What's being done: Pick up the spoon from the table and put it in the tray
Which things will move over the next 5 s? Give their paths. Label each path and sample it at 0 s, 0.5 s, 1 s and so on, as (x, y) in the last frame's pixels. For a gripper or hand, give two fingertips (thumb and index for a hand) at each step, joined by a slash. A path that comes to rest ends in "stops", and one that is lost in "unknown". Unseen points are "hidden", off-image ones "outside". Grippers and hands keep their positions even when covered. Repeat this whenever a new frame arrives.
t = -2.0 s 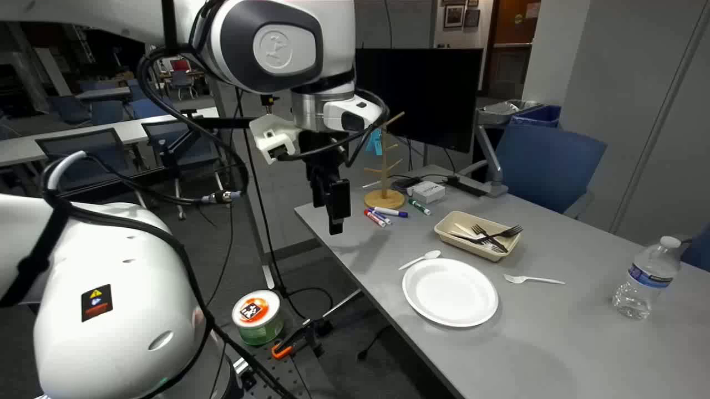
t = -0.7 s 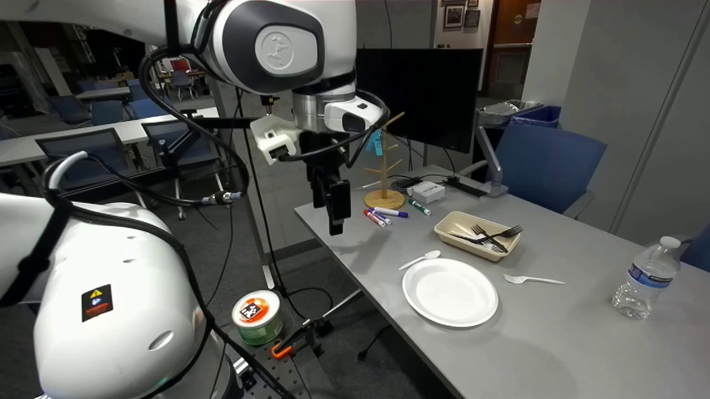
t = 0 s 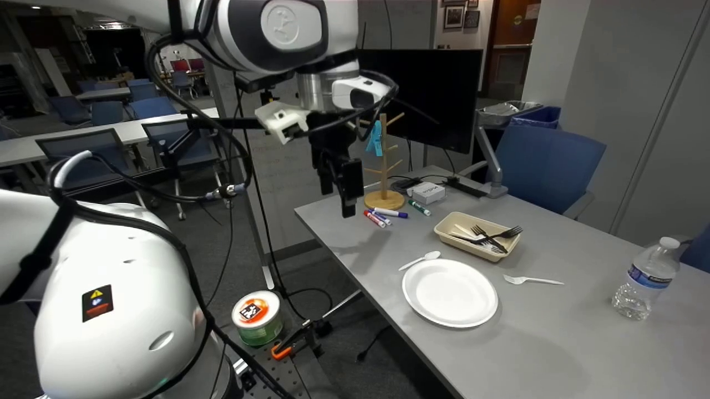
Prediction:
human hand: outside outside outside outside outside outside outside (11, 175)/(31, 186) (28, 187)/(50, 202) (38, 197)/(60, 211) (38, 204)/(62, 215)
gripper: (349, 215)/(329, 194) (370, 172)/(348, 158) (392, 170)/(368, 157) (404, 196)/(383, 181) (404, 213)/(385, 199) (408, 216)/(389, 202) (413, 232)/(393, 218) (412, 247)/(390, 235) (416, 247)/(393, 236) (426, 249)/(402, 238) (428, 254)/(405, 242)

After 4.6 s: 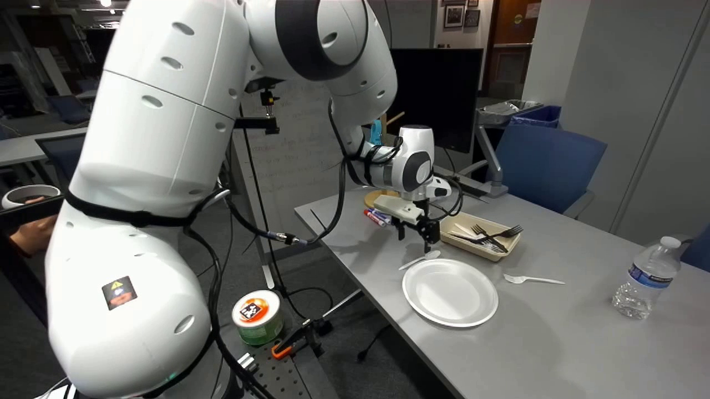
white plastic spoon: (422, 259) (422, 259) (422, 259) (421, 259) (421, 258) (423, 249) (425, 231) (438, 218) (459, 214) (466, 219) (470, 228)
human hand: (40, 198)/(62, 213) (37, 205)/(62, 215) (35, 212)/(61, 218) (33, 215)/(62, 217) (29, 201)/(57, 210) (31, 189)/(55, 203) (46, 188)/(66, 199) (53, 187)/(72, 196) outside outside outside
gripper: (427, 250)/(403, 239) (429, 255)/(406, 243) (430, 264)/(408, 249) (427, 266)/(413, 256) (422, 261)/(420, 259) (421, 256)/(419, 254) (417, 234)/(415, 233) (445, 218)/(443, 217) (463, 212)/(461, 211) (470, 217)/(468, 216) (476, 227)/(470, 225)

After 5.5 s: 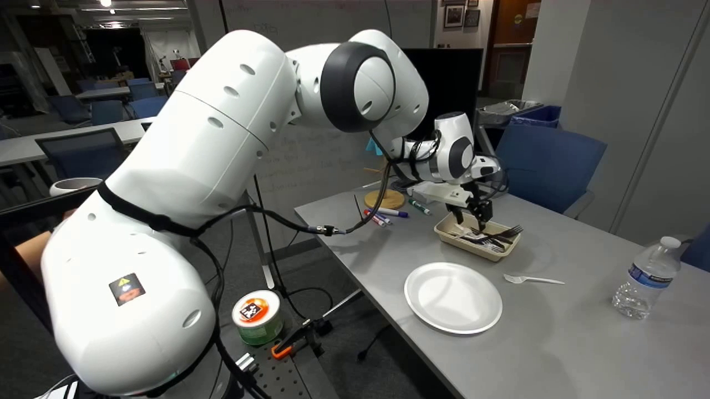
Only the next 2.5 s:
human hand: (78, 193)/(100, 199) (28, 175)/(70, 181) outside outside outside outside
gripper: (482, 228)/(463, 223) (481, 223)/(456, 216) (469, 217)/(443, 209) (452, 220)/(427, 211) (451, 225)/(425, 213) (453, 226)/(427, 212)

